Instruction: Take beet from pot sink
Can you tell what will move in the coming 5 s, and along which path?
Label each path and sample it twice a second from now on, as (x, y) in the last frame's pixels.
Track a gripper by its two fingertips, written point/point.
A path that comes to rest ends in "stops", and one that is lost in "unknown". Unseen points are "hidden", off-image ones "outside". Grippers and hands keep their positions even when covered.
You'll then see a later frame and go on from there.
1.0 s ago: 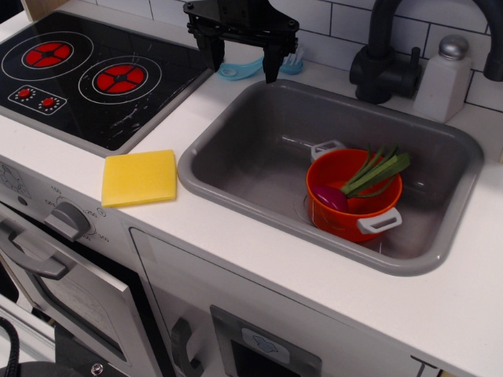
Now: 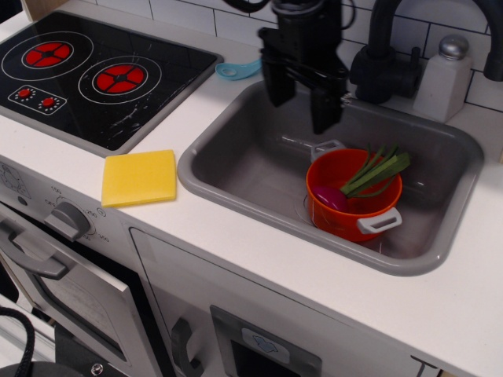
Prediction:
purple toy beet with green leaves: (360, 181) (360, 181) (360, 181) (360, 181) (357, 170) (351, 143) (344, 115) (304, 107) (277, 115) (283, 132) (287, 143)
black robot gripper: (279, 104)/(323, 131) (314, 124)/(356, 158) (331, 145)/(373, 180) (339, 167)/(377, 204) (342, 167)/(370, 194) (339, 141)/(359, 159) (336, 115)/(348, 123) (295, 107)/(307, 114) (270, 115)/(283, 123) (269, 98)/(300, 114) (268, 88)/(310, 109)

